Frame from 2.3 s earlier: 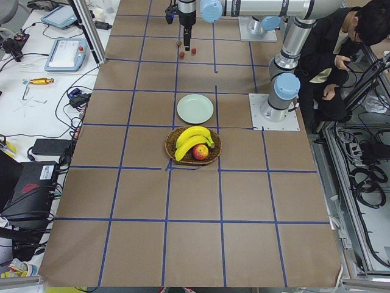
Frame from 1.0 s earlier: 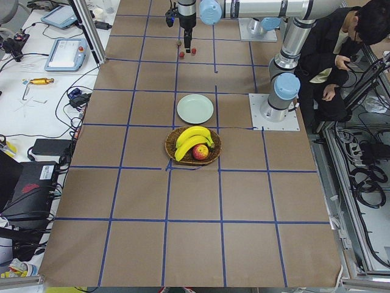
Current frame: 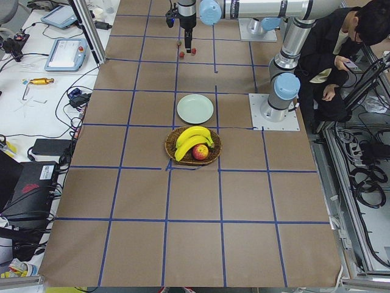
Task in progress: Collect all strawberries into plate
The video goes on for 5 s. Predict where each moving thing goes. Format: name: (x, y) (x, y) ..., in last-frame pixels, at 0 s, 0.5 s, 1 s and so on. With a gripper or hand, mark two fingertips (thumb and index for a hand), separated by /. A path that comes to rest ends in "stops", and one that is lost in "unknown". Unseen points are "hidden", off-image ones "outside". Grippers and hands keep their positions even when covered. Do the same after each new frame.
hand on the left: (350, 60)/(349, 70) (350, 60)/(349, 70) (350, 60)/(349, 70) (350, 60)/(349, 70) (350, 60)/(349, 70) (350, 60)/(350, 70) (350, 60)/(350, 69) (349, 58)/(349, 67) (349, 57)/(349, 66) (352, 60)/(353, 69) (356, 62)/(357, 71)
robot's right gripper: (189, 10)/(189, 2) (188, 13)/(188, 4) (181, 22)/(183, 13) (179, 33)/(183, 24) (180, 40)/(183, 32) (179, 44)/(183, 36) (178, 47)/(182, 39) (179, 46)/(181, 43) (175, 42)/(177, 39) (171, 36)/(172, 33) (179, 50)/(180, 47)

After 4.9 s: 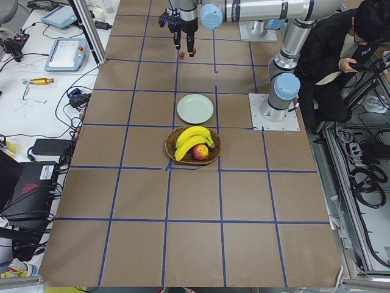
red strawberry: (179, 48) (182, 55) (186, 62) (190, 66) stops
hand on the left: (356, 62)/(357, 71) (357, 62)/(358, 71) (357, 62)/(358, 72) (361, 66)/(362, 76) (368, 72)/(368, 83) (370, 73)/(371, 84) (365, 70)/(367, 80) (362, 66)/(363, 77) stops
robot's right gripper: (178, 48)/(179, 45) (184, 63)/(185, 60) (188, 69)/(188, 66) (191, 70)/(191, 65) (188, 63)/(188, 55) (180, 50)/(179, 41) (181, 52)/(178, 43) (182, 56)/(179, 48) (183, 57)/(181, 51) stops

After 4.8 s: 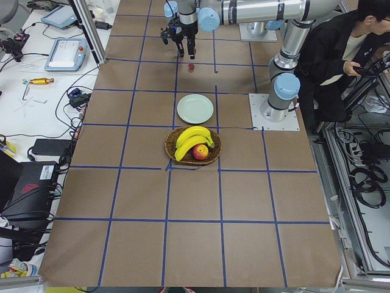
red strawberry: (182, 54) (180, 52) (179, 50) (178, 48) (181, 56) (185, 65) (188, 74) stops
hand on the left: (360, 65)/(361, 76) (360, 64)/(362, 74) (360, 63)/(362, 73) (360, 62)/(362, 72) (350, 58)/(353, 68) (340, 55)/(344, 64) (331, 51)/(334, 59) (329, 42)/(335, 49) (328, 32)/(335, 38) (327, 26)/(335, 31) (325, 24)/(333, 28)
hand on the right: outside outside outside outside outside outside (344, 48)/(349, 54) (339, 60)/(343, 65) (333, 73)/(337, 77) (329, 80)/(333, 83) (329, 81)/(332, 83)
robot's right gripper: (183, 57)/(181, 52) (182, 56)/(180, 53) (176, 49)/(175, 46) (179, 51)/(178, 48) (184, 61)/(183, 58) (188, 72)/(187, 68) (188, 76)/(187, 72) (188, 72)/(185, 65) (185, 56)/(183, 46) (188, 47)/(184, 38) (194, 51)/(190, 42)

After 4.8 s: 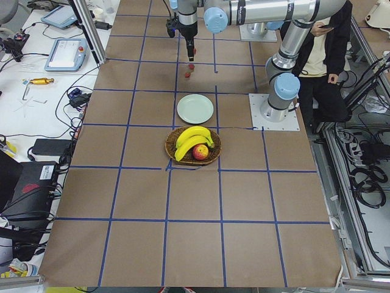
red strawberry: (194, 51) hidden hidden hidden hidden (183, 46) (183, 51) (182, 57) (182, 62) (183, 67) (183, 70)
robot's right gripper: (192, 50)/(188, 40) (196, 53)/(192, 44) (197, 54)/(194, 48) (197, 54)/(195, 49) (195, 53)/(193, 50) (184, 48)/(182, 45) (179, 49)/(178, 45) (182, 59)/(181, 55) (184, 68)/(183, 65) (185, 71)/(184, 67) (187, 71)/(185, 65)

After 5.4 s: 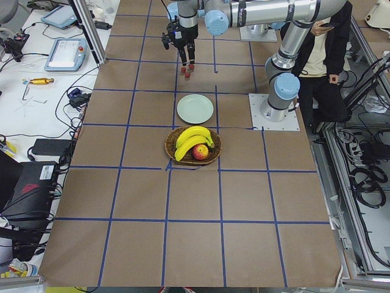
robot's left gripper: (192, 64)/(191, 52) (189, 66)/(188, 54) (191, 65)/(187, 54) (190, 68)/(184, 57) (189, 73)/(183, 63) (186, 77)/(182, 69) (188, 76)/(183, 68) (191, 78)/(187, 70) (191, 79)/(187, 71) (190, 77)/(188, 73) (187, 75)/(185, 72)
robot's right gripper: (185, 64)/(182, 55) (183, 45)/(181, 35) (182, 20)/(182, 11) (181, 13)/(182, 4) (183, 12)/(184, 3) (183, 13)/(184, 4) (184, 15)/(185, 5) stops

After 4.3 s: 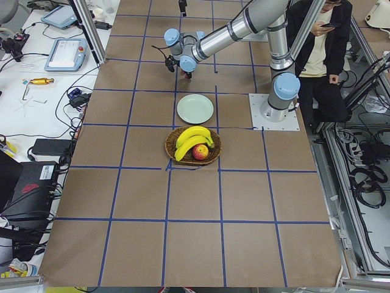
red strawberry: (188, 74) (187, 76) (185, 77) (192, 88) (201, 102) (206, 111) (202, 113) (199, 115) stops
robot's left gripper: (191, 78)/(188, 73) (188, 75)/(186, 72) (187, 80)/(186, 76) (192, 98)/(192, 94) (196, 105)/(195, 101) (189, 103)/(187, 92) (182, 91)/(179, 80) (180, 80)/(176, 69) (182, 75)/(178, 65) (185, 75)/(180, 65) (185, 75)/(182, 67)

